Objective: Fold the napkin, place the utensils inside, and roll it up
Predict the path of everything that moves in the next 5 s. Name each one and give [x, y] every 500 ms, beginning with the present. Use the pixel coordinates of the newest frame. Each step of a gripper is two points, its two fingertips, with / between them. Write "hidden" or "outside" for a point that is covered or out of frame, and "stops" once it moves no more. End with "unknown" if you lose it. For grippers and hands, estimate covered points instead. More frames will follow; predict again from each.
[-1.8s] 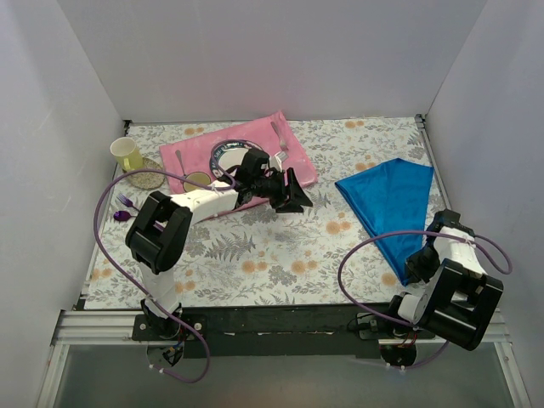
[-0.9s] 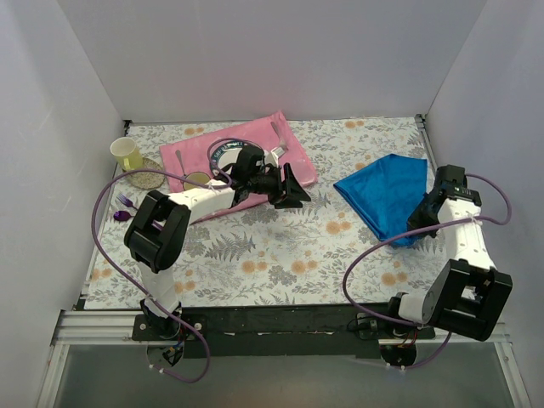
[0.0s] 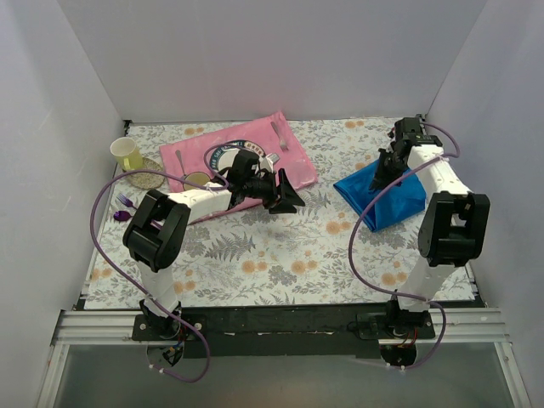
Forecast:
robot's left gripper: [297, 210]/[304, 204] [296, 211]/[304, 205] [296, 211]/[304, 205] [302, 210]/[310, 204] [336, 195]/[345, 190] [333, 195]/[342, 191] [335, 192]/[345, 188] [342, 185]/[347, 183] [345, 181]/[351, 178] [341, 184]/[351, 179] [336, 195]/[346, 192]
robot's right gripper: [370, 188]/[370, 188] [357, 187]/[357, 187] [350, 186]/[350, 186] [342, 178]/[350, 180] [374, 185]/[383, 187] [363, 205]/[370, 208] [371, 212]/[375, 214] [363, 206]/[366, 207] [365, 220]/[367, 221] [370, 209]/[376, 212] [405, 198]/[407, 199]

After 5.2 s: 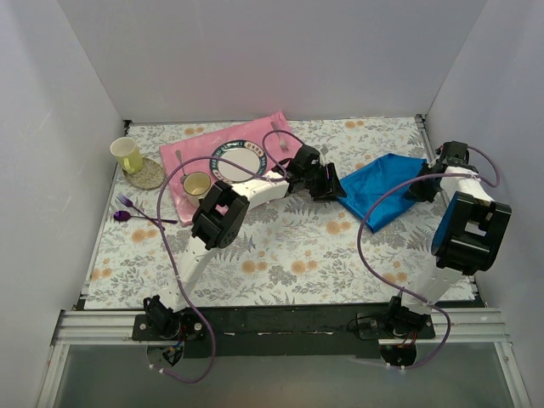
robot's left gripper: [336, 198]/[346, 195] [330, 199]/[342, 195] [318, 194]/[329, 189] [282, 167]/[292, 159] [278, 172]/[288, 164] [278, 171]/[288, 163] [280, 170]/[289, 162] [280, 170]/[290, 162] [285, 170]/[295, 162] [332, 194]/[338, 191] [341, 192]/[345, 190]
robot's right gripper: [405, 196]/[406, 196] [411, 206]/[413, 207] [371, 187]/[383, 188] [334, 200]/[345, 193] [341, 201]/[345, 198] [347, 194]/[347, 194] [358, 185]/[358, 185] [351, 188]/[351, 188] [343, 199]/[350, 197] [374, 202]/[379, 203] [374, 206]/[375, 207]

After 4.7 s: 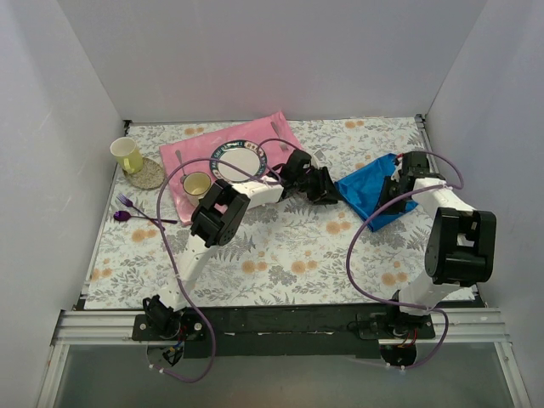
blue napkin: [382, 189] [383, 189] [383, 189] [383, 190] [382, 190] [372, 198] [352, 219] [346, 226] stops
robot's left gripper: [337, 201]/[342, 198] [342, 194]/[346, 191] [339, 194]/[348, 189] [332, 182]/[343, 178] [324, 187]/[335, 182] [317, 182]/[327, 177] [309, 183]/[319, 177] [273, 170]/[285, 163] [258, 185]/[269, 177] stops
robot's right gripper: [374, 211]/[377, 212] [374, 210]/[375, 211] [372, 203]/[376, 204] [365, 197]/[368, 198] [364, 201]/[366, 201] [353, 211]/[356, 211] [324, 236]/[326, 236] [317, 232]/[332, 226] [311, 250]/[321, 241] [310, 251]/[322, 241] [316, 248]/[323, 243]

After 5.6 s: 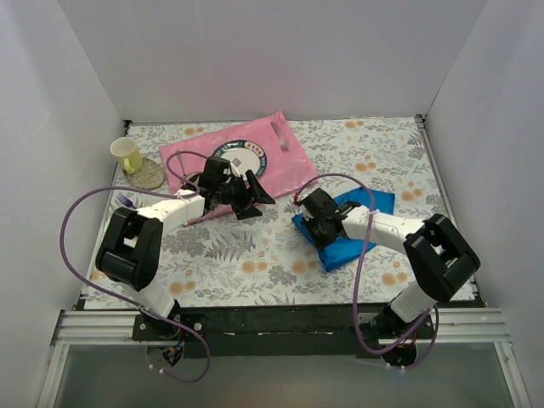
robot's left gripper: [262, 214]/[275, 202] [284, 239]/[298, 226] [291, 237]/[304, 223] [295, 233]/[297, 231] [296, 232]/[298, 231] [296, 233]/[299, 230] [296, 233]/[306, 225] [296, 233]/[306, 225] [291, 233]/[305, 222] [287, 232]/[301, 221] [283, 232]/[298, 219]
robot's right gripper: [316, 246]/[317, 246] [306, 247]/[306, 247] [305, 248]/[306, 248] [304, 249]/[307, 248] [299, 255]/[314, 244] [300, 262]/[315, 250] [311, 268]/[325, 255] [315, 264]/[327, 253] [301, 253]/[312, 243] [303, 247]/[309, 242] [303, 241]/[303, 241]

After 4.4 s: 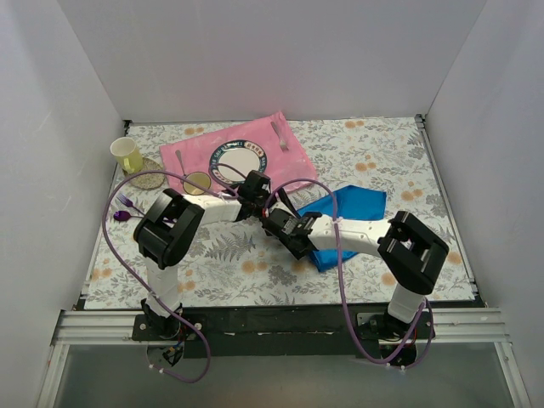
robot's left gripper: [287, 232]/[302, 221] [284, 232]/[300, 219] [281, 233]/[298, 218] [280, 235]/[296, 222] [292, 229]/[308, 217] [293, 226]/[310, 214] [276, 223]/[293, 212] [269, 226]/[286, 214] [265, 226]/[281, 213] [261, 227]/[278, 212] [261, 221]/[277, 204]
robot's right gripper: [302, 249]/[310, 242] [303, 242]/[305, 241] [301, 241]/[303, 239] [304, 245]/[316, 236] [308, 253]/[323, 243] [315, 255]/[328, 246] [297, 242]/[307, 236] [297, 238]/[302, 235] [301, 238]/[307, 233] [297, 237]/[305, 231] [291, 238]/[306, 227]

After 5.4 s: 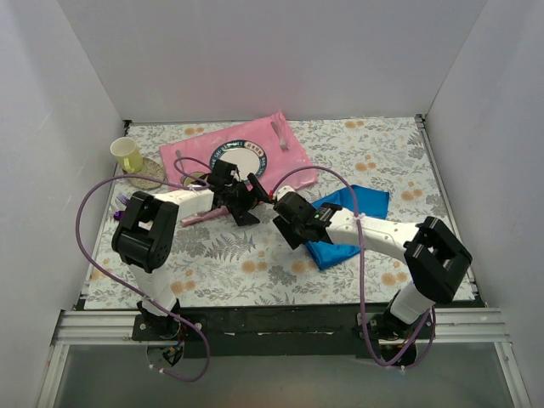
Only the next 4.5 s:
blue napkin: [343, 223] [343, 223] [343, 221] [340, 220] [329, 220] [321, 222] [322, 223] [324, 224] stops
robot's left gripper: [259, 220]/[275, 203] [256, 219]/[273, 201] [254, 222]/[271, 204] [256, 225]/[273, 207] [266, 229]/[282, 210] [279, 237]/[294, 218] [284, 234]/[289, 229] [287, 232]/[289, 231] stops
robot's right gripper: [294, 239]/[309, 228] [300, 244]/[312, 235] [305, 238]/[312, 233] [308, 235]/[308, 235] [299, 233]/[299, 233] [291, 238]/[291, 238] [291, 239]/[291, 239] [290, 243]/[295, 240] [293, 256]/[305, 246] [291, 256]/[302, 246]

